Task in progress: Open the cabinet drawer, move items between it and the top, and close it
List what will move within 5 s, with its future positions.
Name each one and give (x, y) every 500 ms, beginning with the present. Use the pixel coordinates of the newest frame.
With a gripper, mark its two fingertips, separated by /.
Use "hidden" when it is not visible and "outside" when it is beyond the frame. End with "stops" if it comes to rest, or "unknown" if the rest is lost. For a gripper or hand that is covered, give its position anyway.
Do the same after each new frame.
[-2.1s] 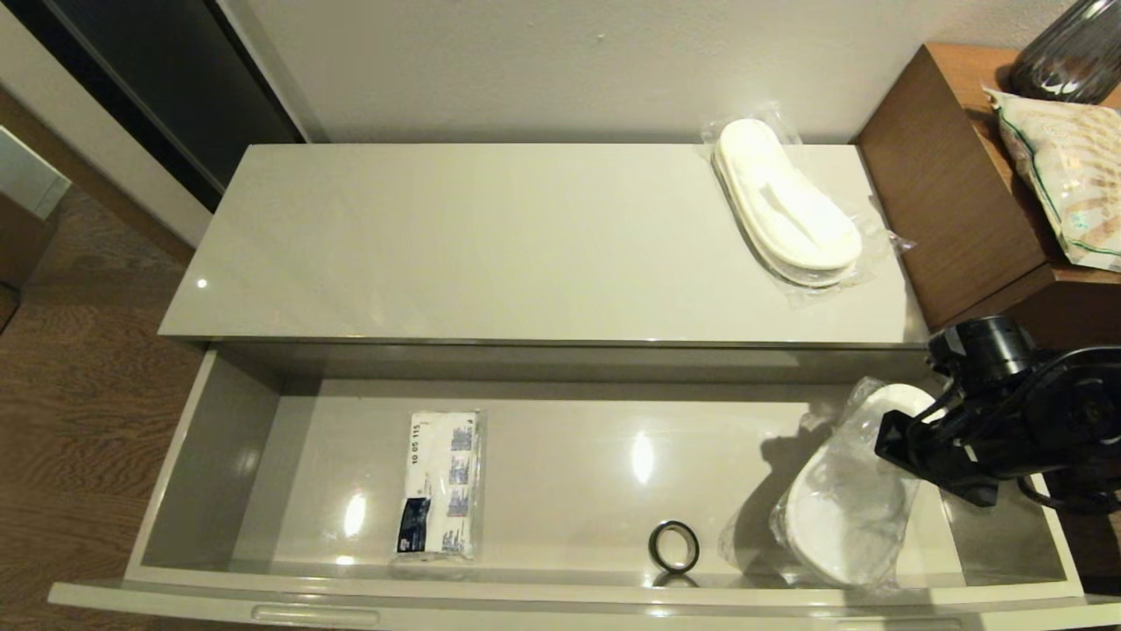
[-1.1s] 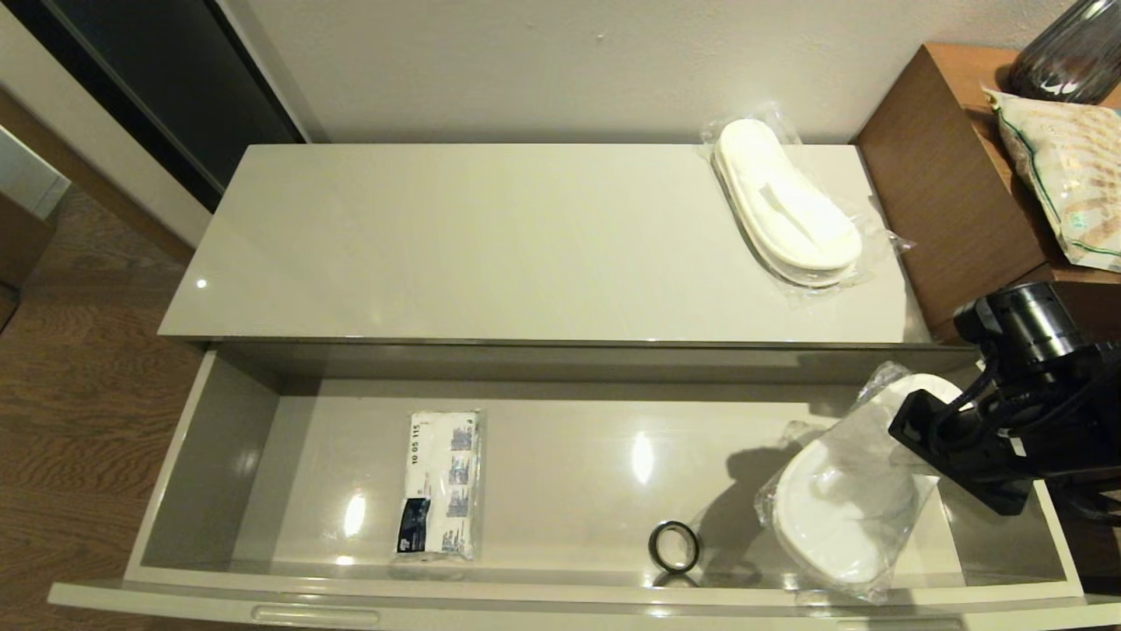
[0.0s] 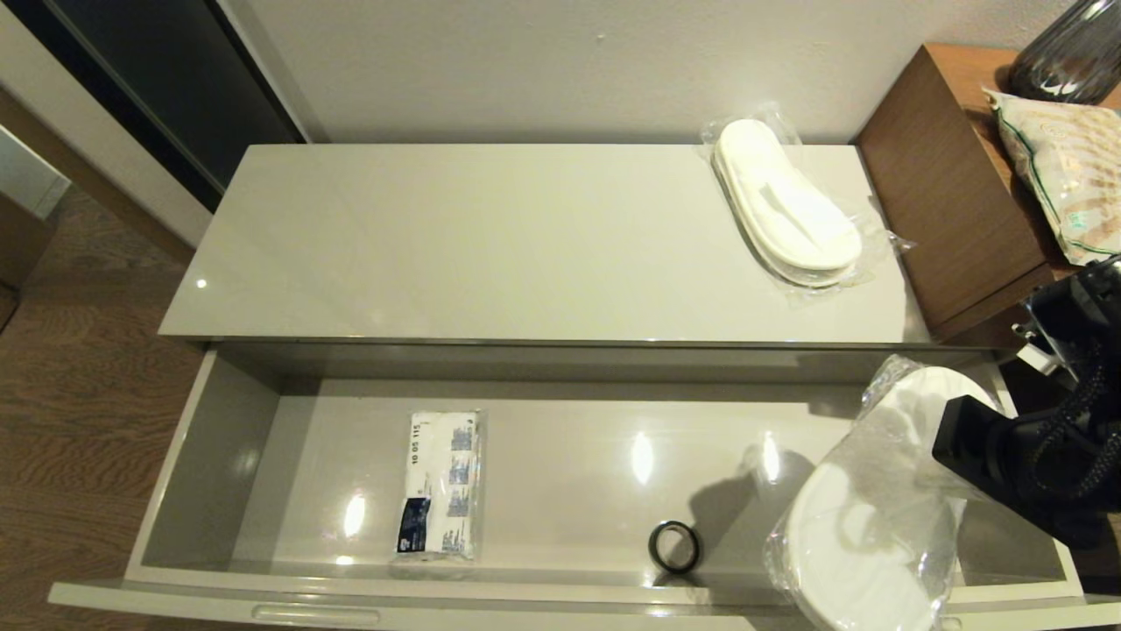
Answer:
wrapped white slippers: (878, 508) (874, 453) (771, 301) (743, 260) (743, 246) (753, 245) stops
wrapped white slippers: (786, 203) (786, 203) (786, 203) (801, 199) (813, 195) stops
robot's right gripper: (907, 461)/(909, 462) (890, 403)/(893, 404) (787, 257)/(789, 258) (731, 245)/(733, 245) (760, 223)/(762, 223) (773, 210)/(775, 210) (754, 207)/(800, 212) (767, 207)/(843, 218) (902, 354)/(978, 370) outside outside

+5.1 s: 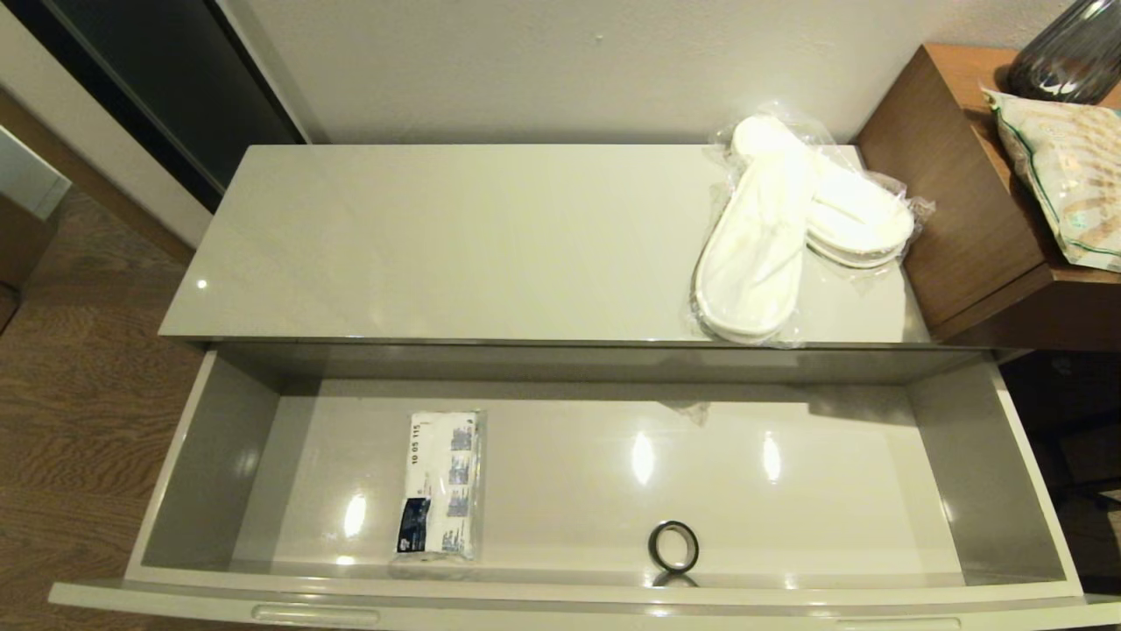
robot's right gripper: outside outside outside outside outside outside outside outside outside (812, 337)/(813, 338) (784, 302)/(785, 303)

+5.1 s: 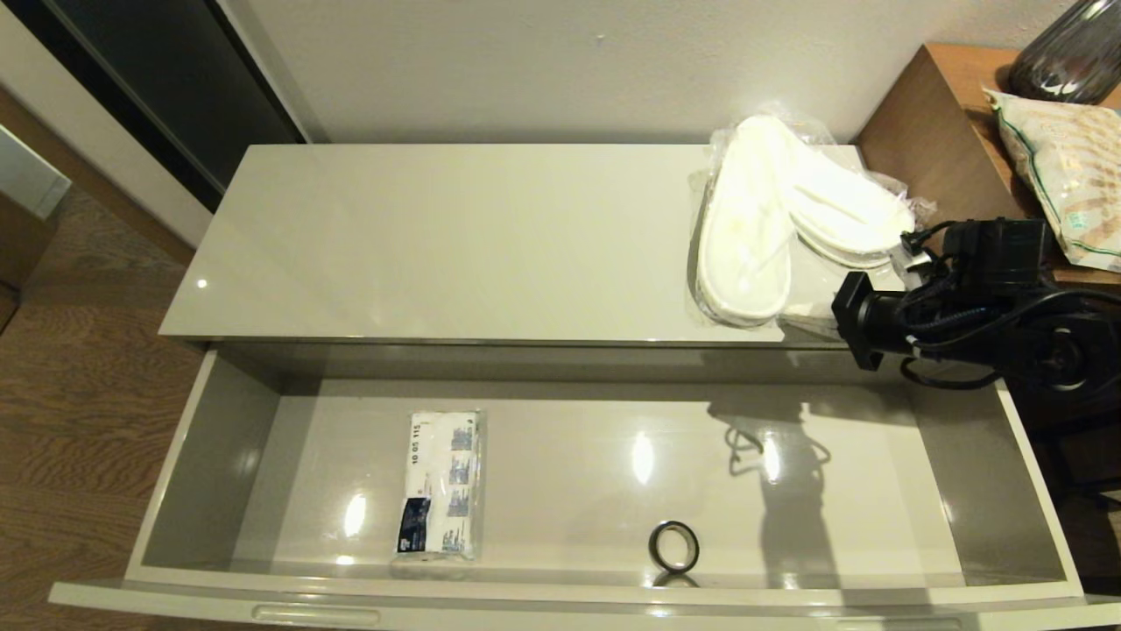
wrapped white slippers: (743, 226) (744, 223) (744, 223) (739, 223) (735, 224) (734, 224) (733, 226) (728, 226) (726, 233) (743, 276) (771, 371)
robot's right gripper: (787, 301)/(788, 302) (806, 278)/(807, 279) (811, 278)/(811, 279) (809, 262)/(821, 281) (809, 244)/(830, 284) (791, 245)/(813, 291) (763, 241)/(781, 285) (727, 268)/(743, 300) (731, 296)/(735, 303) (759, 269)/(763, 278) (847, 326)/(853, 339)

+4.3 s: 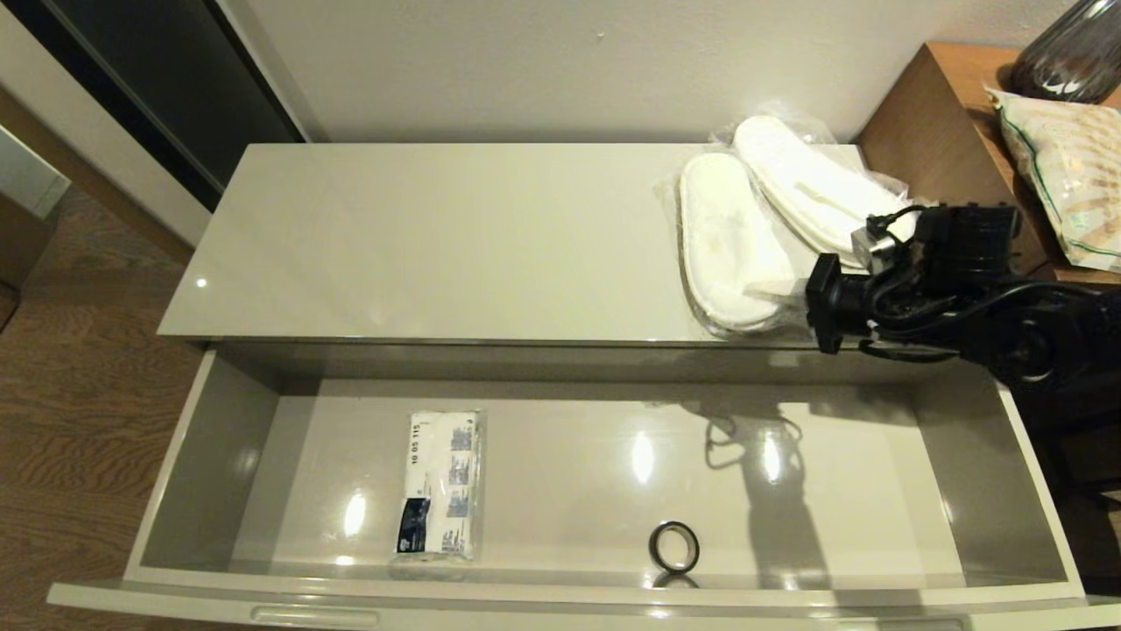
wrapped white slippers: (734, 244) (762, 339) (790, 435) (793, 507) (693, 484) (650, 486) (638, 491) (624, 481) stops
robot's right gripper: (747, 283)/(751, 292) (801, 268)/(806, 281) (920, 470)/(928, 480) (836, 559)/(846, 560) (722, 509)/(728, 511) (701, 516)/(706, 518) (692, 514)/(711, 519) (712, 473)/(740, 485) (849, 357)/(911, 377) (939, 291)/(1001, 302) (892, 225)/(895, 225)

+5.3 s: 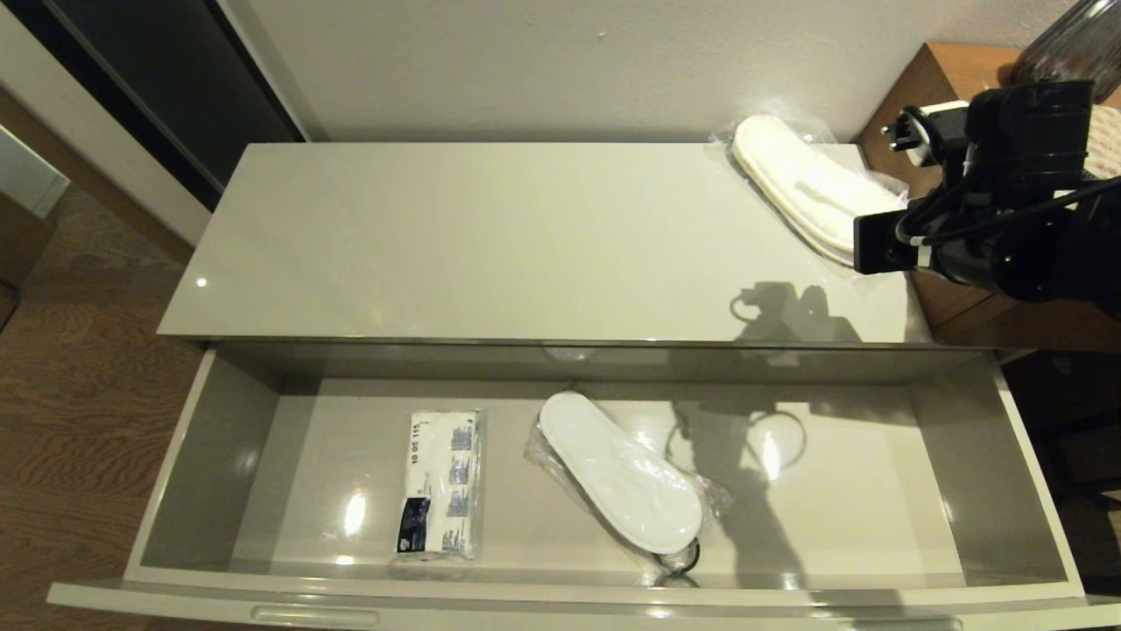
wrapped white slippers: (820, 195) (820, 195) (820, 195) (820, 195) (819, 194) (815, 190) (812, 187) (837, 183) (892, 181) (931, 311) (934, 481)
robot's right gripper: (873, 218)/(876, 217) (872, 225)/(875, 225) (852, 246)/(890, 239) (819, 227)/(891, 206) (804, 226)/(886, 203) (816, 219)/(891, 202) (837, 235)/(875, 227) (866, 211)/(889, 206) (908, 224)/(934, 217) (970, 365)/(996, 353) (1003, 552)/(1024, 537)

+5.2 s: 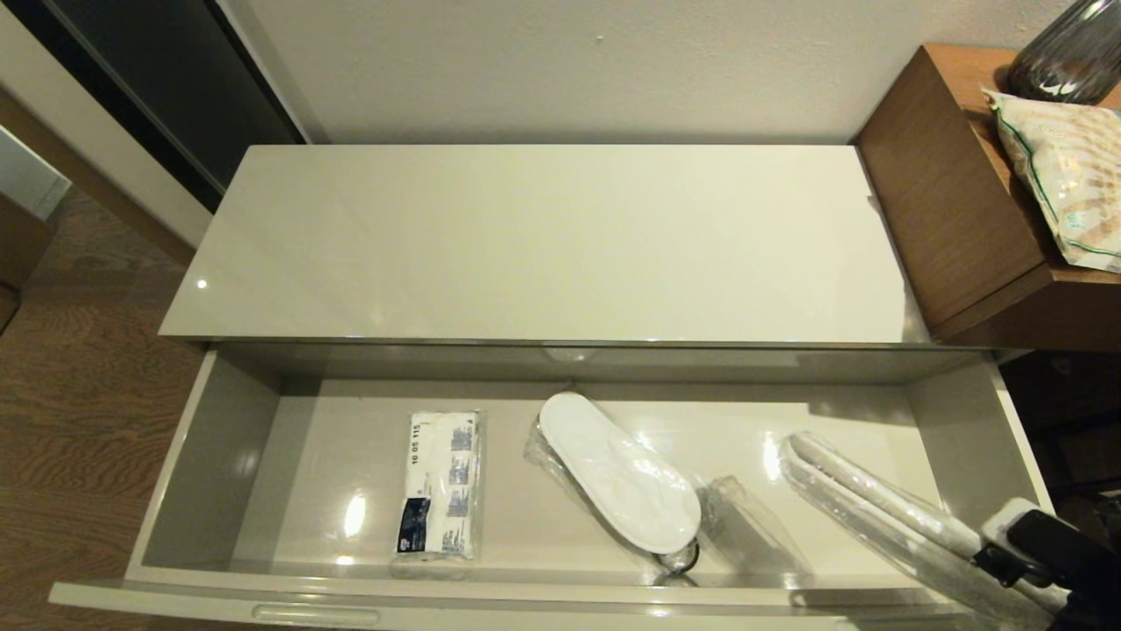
wrapped white slippers: (620, 475) (620, 475) (620, 475) (620, 475) (620, 475) (620, 475) (620, 475) (620, 475) (619, 468) (618, 455) (617, 412)
wrapped white slippers: (928, 547) (879, 515) (830, 484) (793, 466) (779, 474) (766, 483) (762, 485) (762, 485) (760, 478) (757, 465) (750, 422)
glossy grey cabinet drawer: (599, 485) (599, 485) (599, 485) (599, 485) (599, 485) (599, 485) (599, 485) (599, 485) (597, 479) (594, 467) (589, 424)
robot's right gripper: (999, 606)/(1017, 589) (893, 546)/(910, 536) (831, 485)/(847, 480) (824, 491)/(866, 478) (826, 497)/(895, 475) (858, 473)/(950, 447) (950, 511)/(1008, 502) outside outside (883, 629)/(886, 629) (842, 515)/(845, 516)

